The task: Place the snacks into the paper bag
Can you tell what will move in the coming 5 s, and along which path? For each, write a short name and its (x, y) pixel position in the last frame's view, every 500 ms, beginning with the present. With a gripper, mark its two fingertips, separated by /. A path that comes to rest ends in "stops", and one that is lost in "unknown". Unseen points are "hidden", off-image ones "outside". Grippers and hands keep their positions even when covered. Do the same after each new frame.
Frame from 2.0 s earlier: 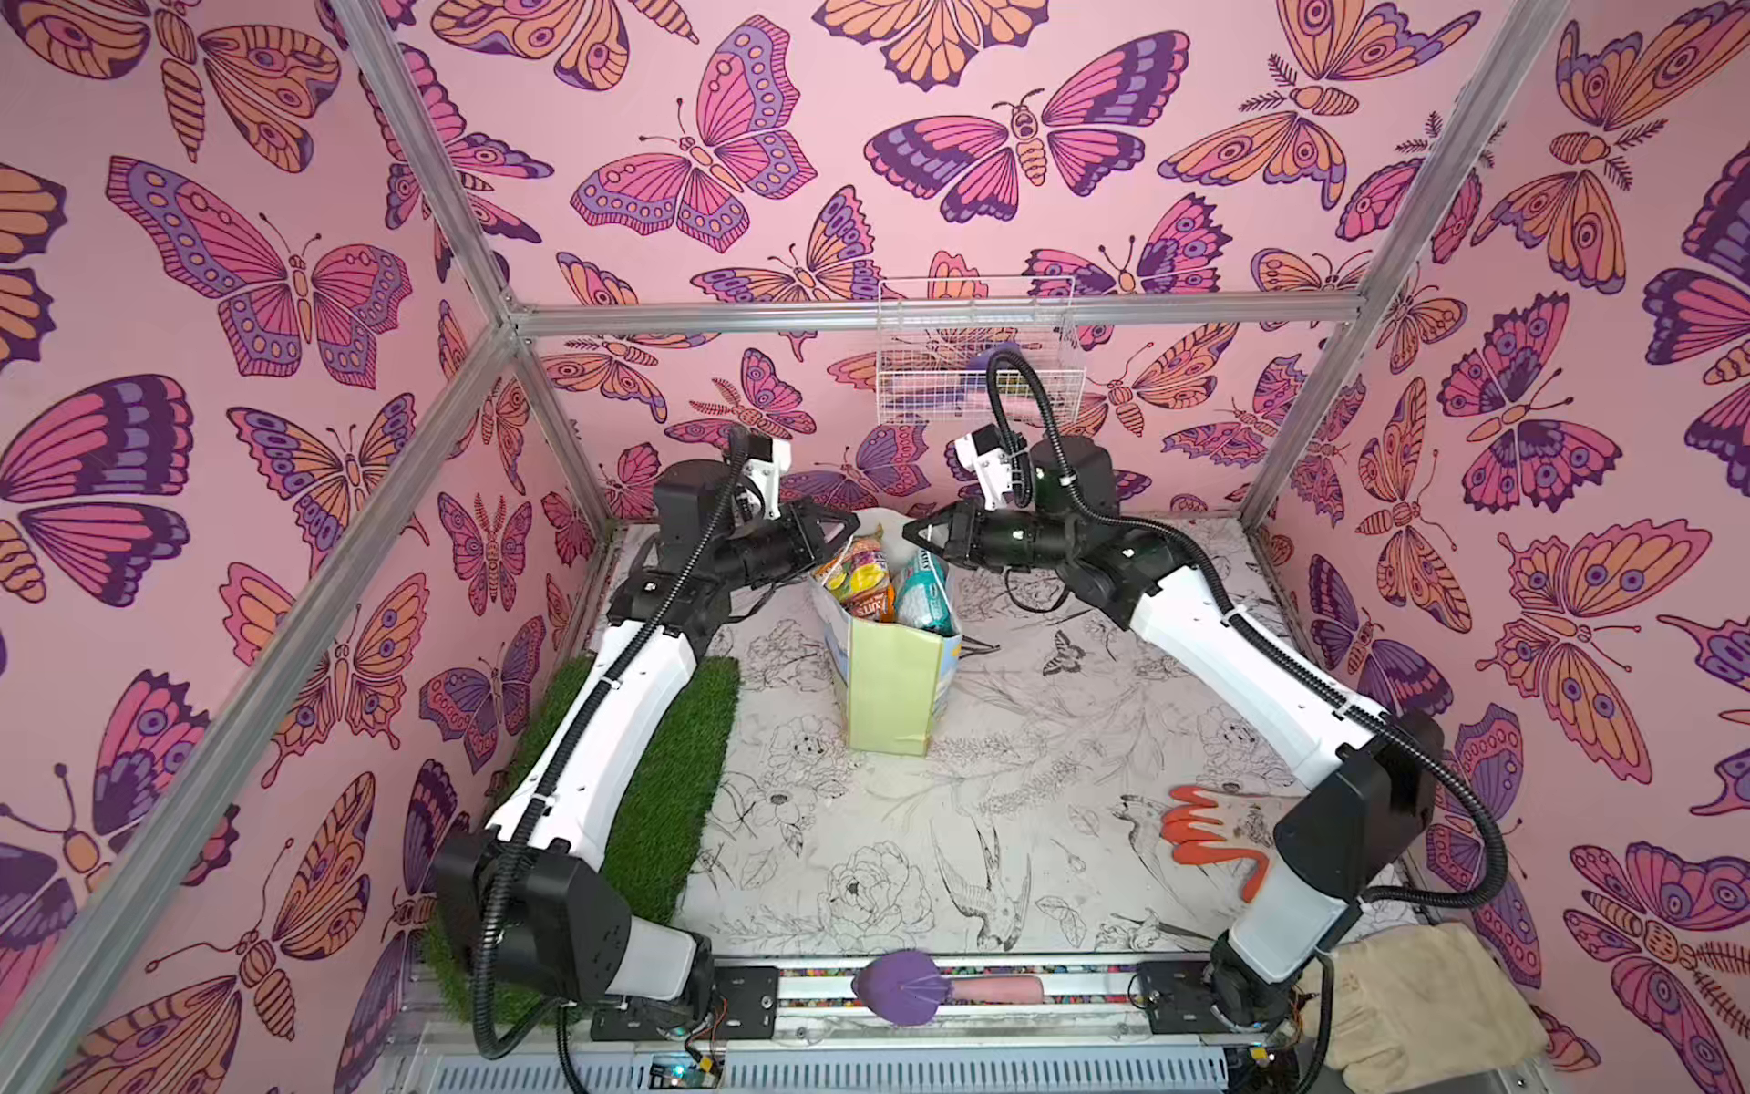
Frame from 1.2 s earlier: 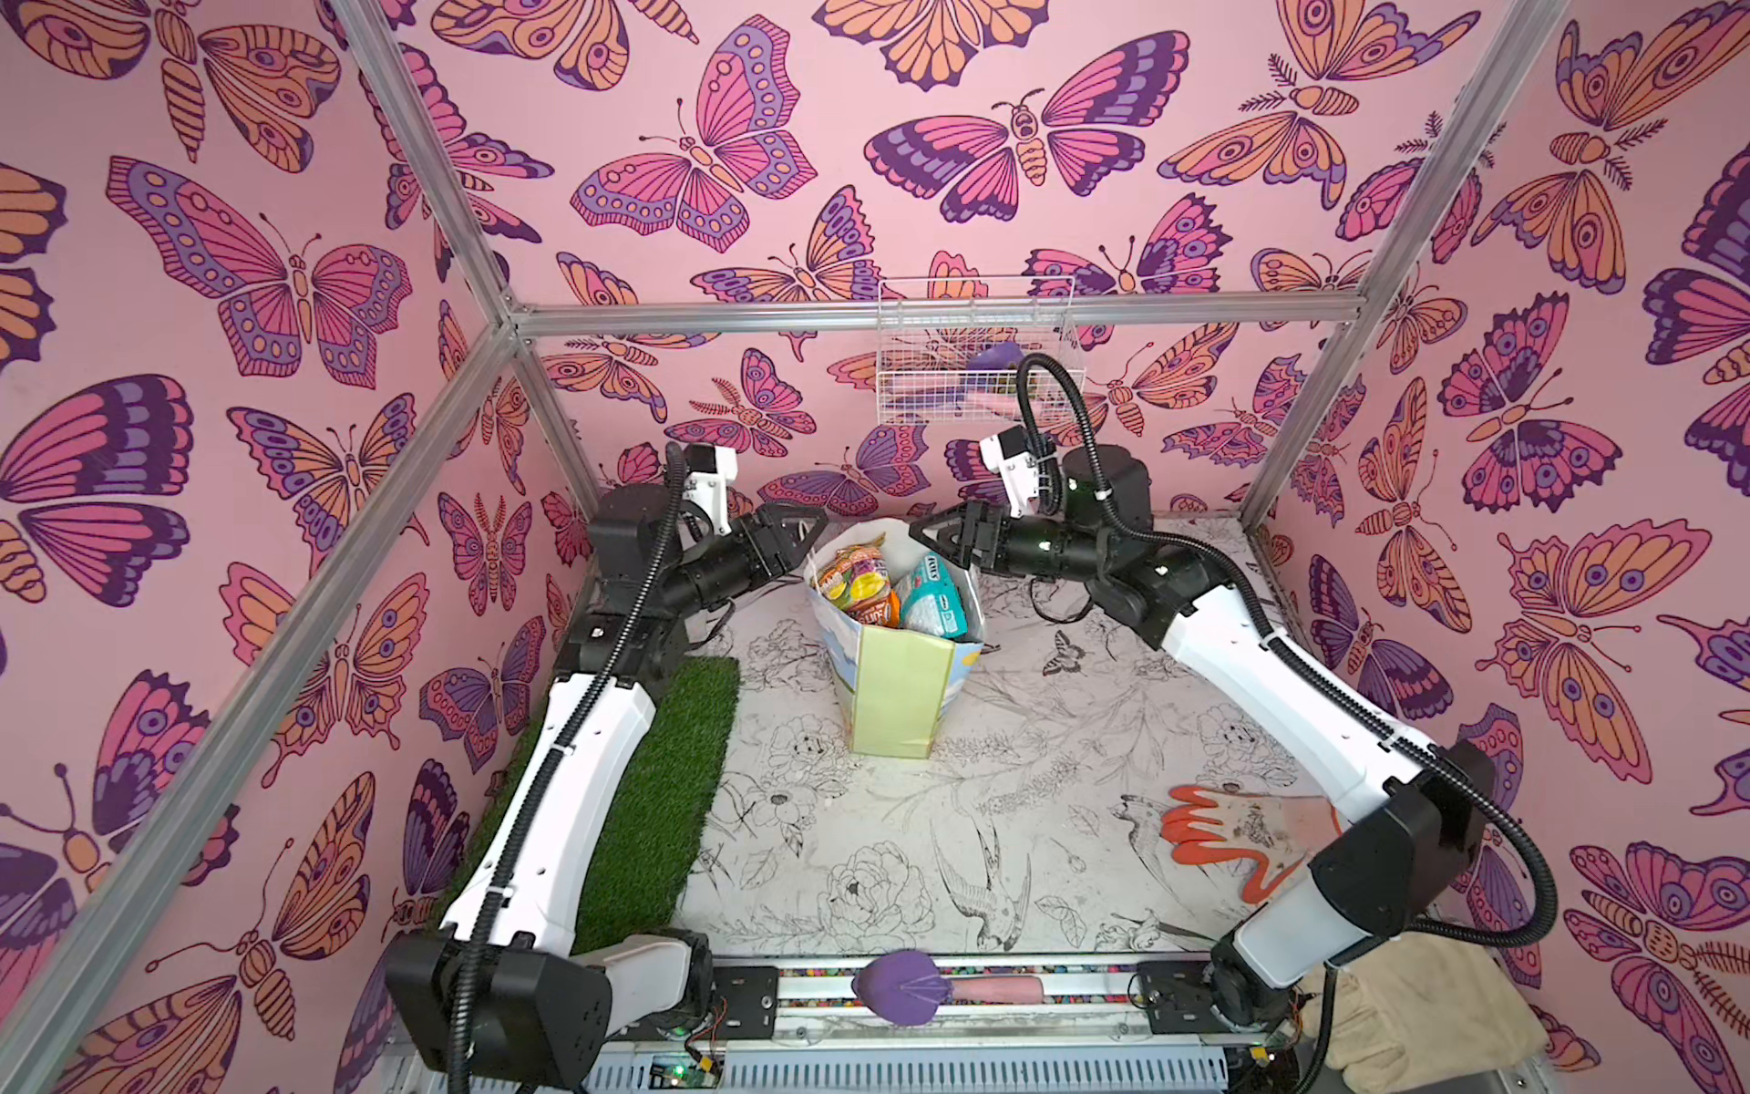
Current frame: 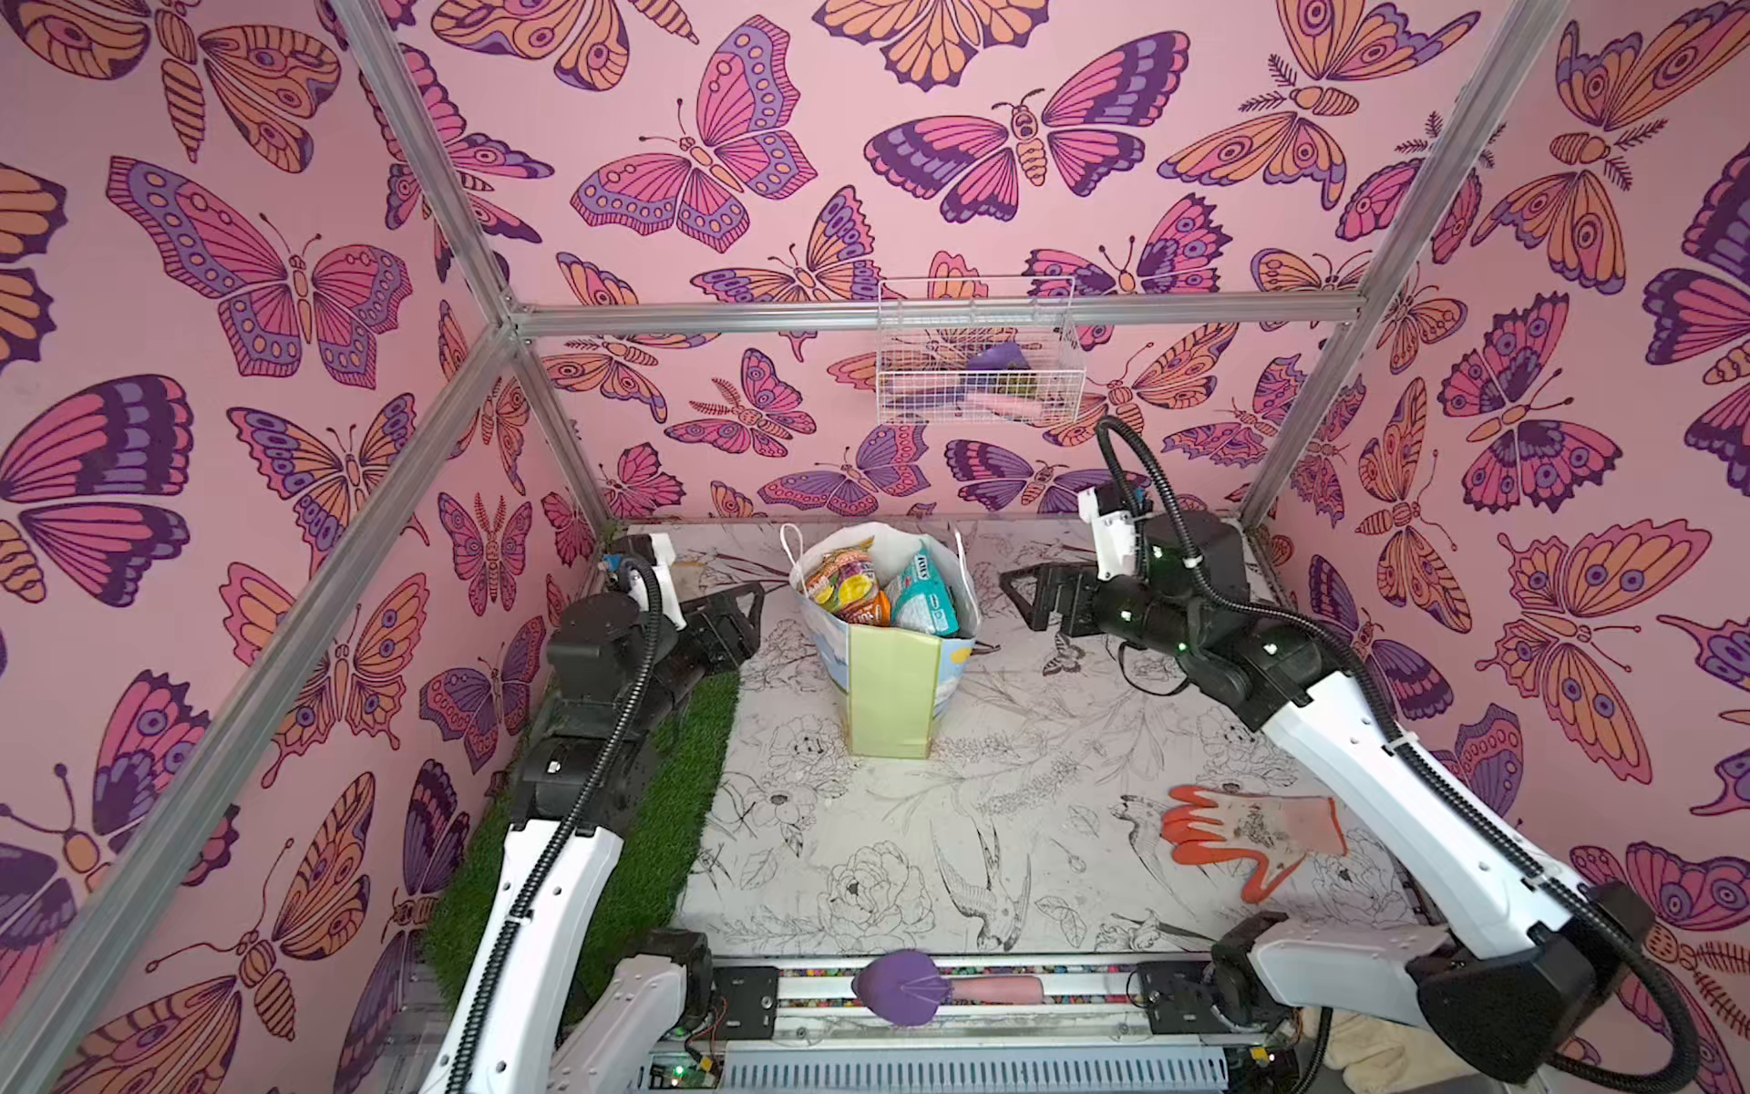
left gripper: (760, 583)/(757, 615) (738, 613)/(744, 651) (736, 635)/(747, 673) (712, 651)/(740, 676) (688, 667)/(734, 680) (664, 684)/(727, 684) (664, 713)/(739, 713) (664, 728)/(744, 728) (662, 749)/(744, 749) stops
right gripper: (1001, 574)/(1023, 613) (1050, 593)/(1061, 635) (1086, 613)/(1091, 654) (1105, 638)/(1143, 666) (1124, 664)/(1195, 679) (1143, 689)/(1247, 692) (1151, 694)/(1261, 701) (1161, 707)/(1272, 719) (1153, 724)/(1262, 730) (1148, 723)/(1257, 730) (1145, 711)/(1254, 721)

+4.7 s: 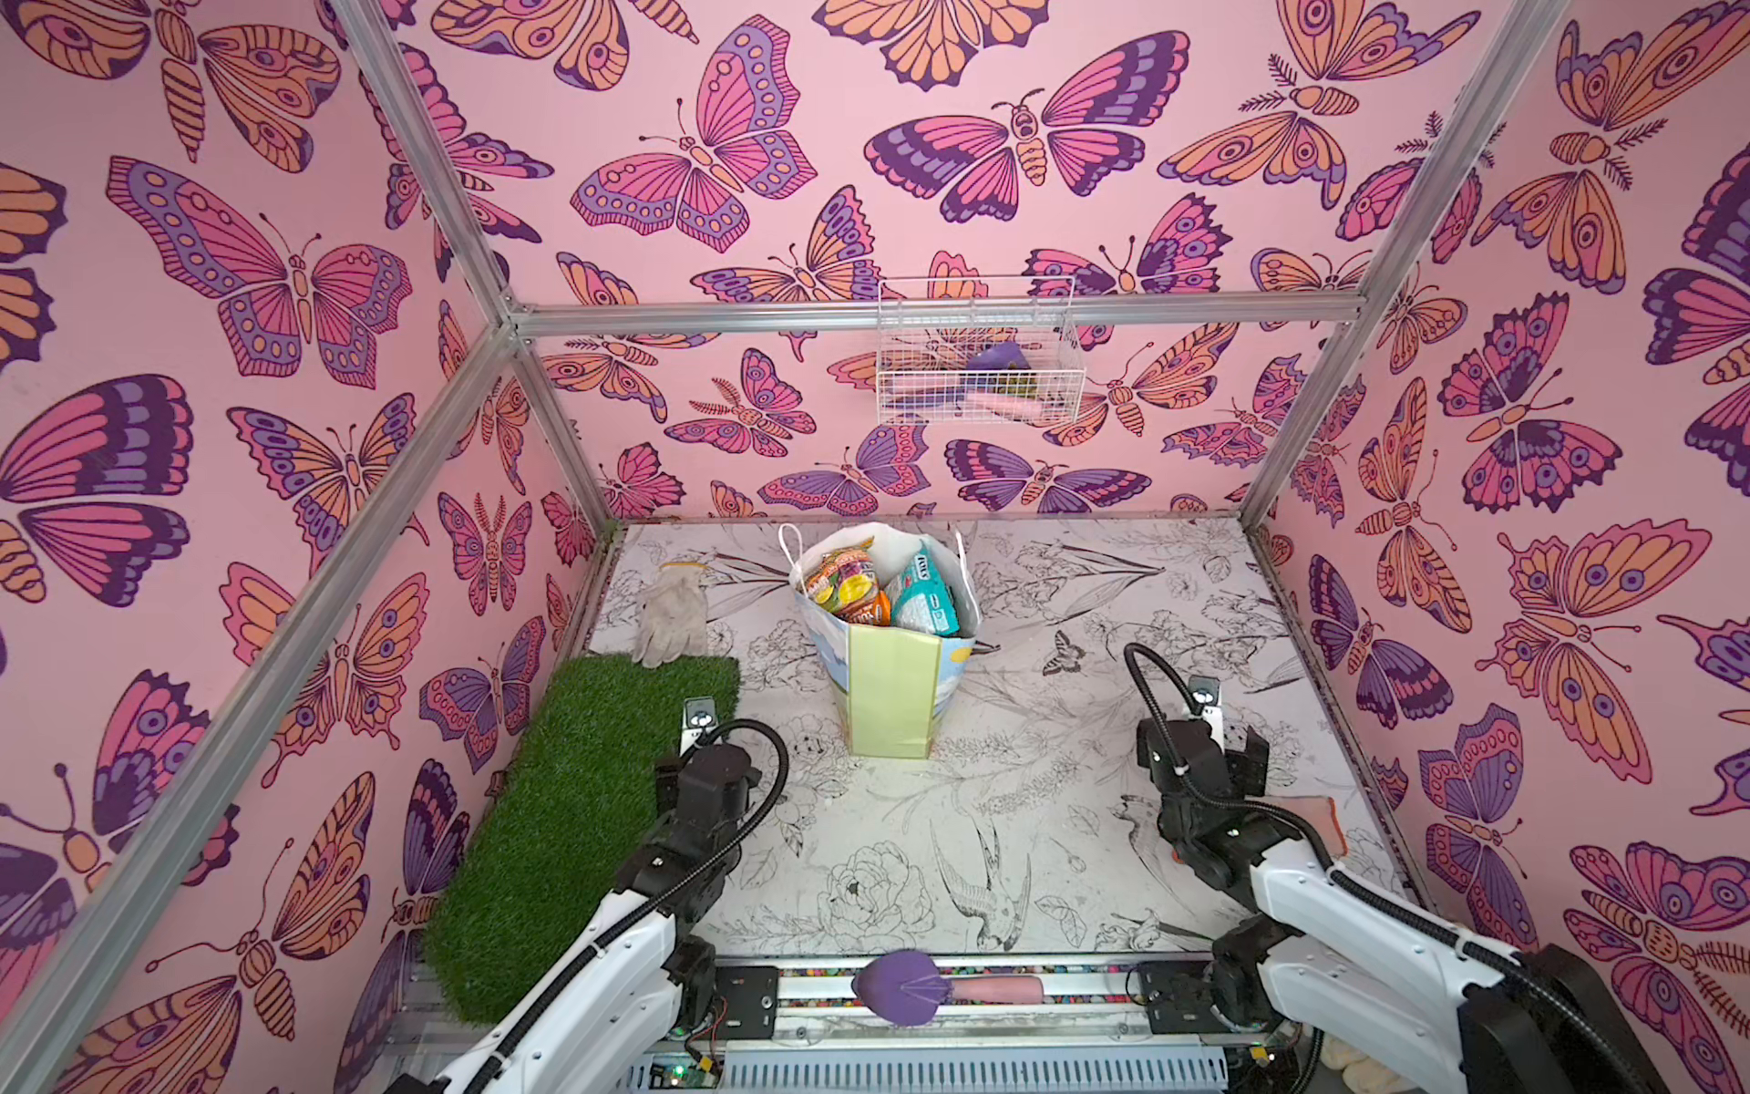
left gripper: (662, 749)/(744, 749) (660, 743)/(739, 736) (657, 736)/(735, 723) (654, 729)/(729, 711) (648, 726)/(722, 706) (648, 725)/(722, 703) (653, 720)/(731, 698) (664, 710)/(749, 697) (676, 695)/(762, 695) (666, 678)/(747, 676) (659, 665)/(736, 662)
right gripper: (1146, 722)/(1255, 730) (1145, 702)/(1253, 713) (1144, 681)/(1251, 696) (1135, 668)/(1239, 679) (1133, 674)/(1233, 679) (1142, 679)/(1240, 685) (1139, 679)/(1234, 686) (1139, 674)/(1229, 682) stops

